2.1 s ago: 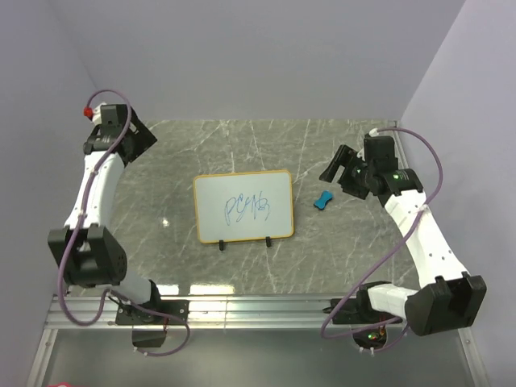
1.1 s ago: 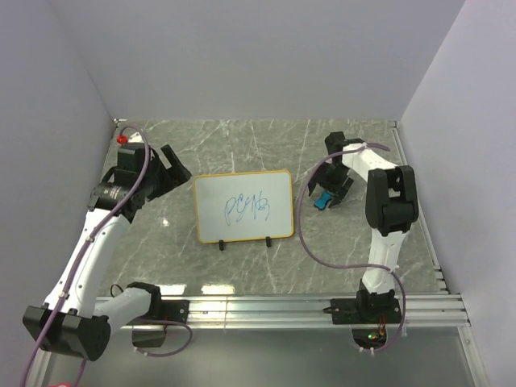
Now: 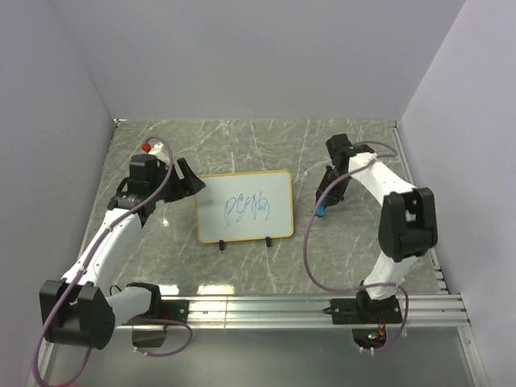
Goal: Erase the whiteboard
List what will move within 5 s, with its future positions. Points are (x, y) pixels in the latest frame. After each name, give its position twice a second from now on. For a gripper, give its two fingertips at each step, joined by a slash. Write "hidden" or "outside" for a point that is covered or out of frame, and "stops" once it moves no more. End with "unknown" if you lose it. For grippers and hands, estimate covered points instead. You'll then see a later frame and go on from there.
yellow-framed whiteboard: (244, 206) (244, 206) (249, 207) (258, 207) (266, 206) stops
blue bone-shaped eraser: (322, 207) (322, 183) (305, 184) (275, 191) (247, 201) (240, 208) (251, 232) (248, 221) (249, 214) (259, 226) (256, 216)
robot's left gripper: (185, 190)/(203, 184) (194, 188)/(206, 183) (206, 192)/(212, 188) (227, 200)/(230, 199) (234, 203)/(237, 202) (233, 204)/(236, 204) stops
robot's right gripper: (318, 203)/(324, 206) (321, 176)/(327, 180) (309, 177)/(315, 180) (267, 187)/(273, 188) (239, 195)/(245, 196) (237, 202)/(243, 203) (250, 232)/(256, 232) (248, 224)/(254, 224) (240, 197)/(245, 198) (259, 227)/(265, 227) (245, 192)/(251, 192)

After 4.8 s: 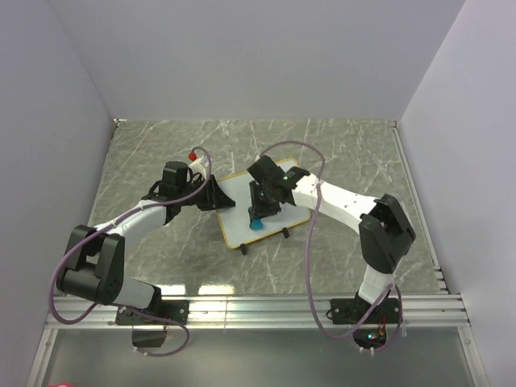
blue bone-shaped eraser: (256, 220) (257, 212) (257, 210) (261, 200) (260, 204) (260, 222) (277, 173) (271, 202) (272, 202) (277, 196) (265, 225)
robot's right gripper: (253, 215)/(259, 215) (251, 193)/(257, 193) (255, 210)/(261, 210) (261, 190)/(266, 190) (258, 198)/(263, 198) (257, 220)/(263, 220) (276, 166)/(281, 167) (265, 220)/(270, 220) (274, 191)/(280, 192) (274, 192)/(279, 193) (263, 220)/(268, 221)

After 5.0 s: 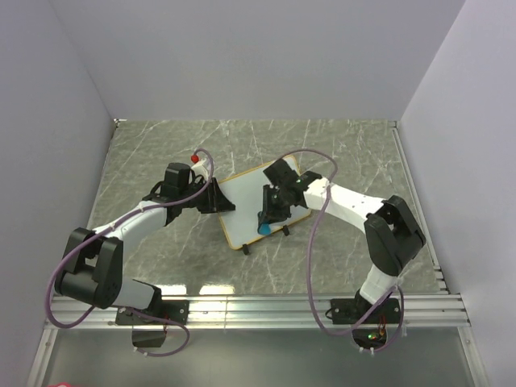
yellow-framed whiteboard: (263, 202) (262, 199) (261, 198) (261, 198) (261, 198) (261, 198) (261, 198) (250, 194) (241, 192) (239, 193) (235, 197)
blue bone-shaped eraser: (264, 225) (279, 199) (289, 177) (285, 195) (281, 201) (301, 205) (325, 213) (332, 214) stops
robot's left gripper: (230, 208)/(233, 207) (230, 204)/(233, 204) (229, 205)/(233, 205) (230, 205)/(233, 205) (229, 206)/(233, 205) (229, 206)/(233, 206) (228, 206)/(232, 206) (224, 207)/(229, 206) (212, 206)/(217, 205) (216, 210)/(220, 208) (216, 219)/(221, 216)
robot's right gripper: (263, 220)/(268, 221) (280, 191)/(285, 192) (288, 173)/(293, 174) (283, 191)/(288, 193) (278, 197)/(283, 199) (299, 202)/(304, 205) (321, 200)/(326, 203) (321, 200)/(339, 211) (319, 194)/(337, 205) (318, 194)/(335, 205) (319, 204)/(336, 215)

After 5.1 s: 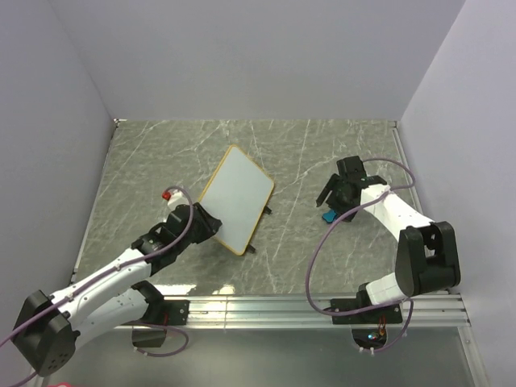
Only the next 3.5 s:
robot's left gripper: (212, 226)/(219, 222) (200, 245)/(221, 236) (188, 241)/(215, 231) (174, 188)/(204, 178) (170, 150)/(198, 138) (168, 152)/(196, 142) (157, 160)/(188, 149) (147, 163)/(178, 150)
robot's right gripper: (319, 205)/(337, 217) (320, 206)/(337, 218) (321, 205)/(338, 217) (276, 176)/(293, 180) (293, 197)/(310, 197) (289, 208)/(308, 209) (293, 212)/(311, 212) (292, 212)/(311, 211)

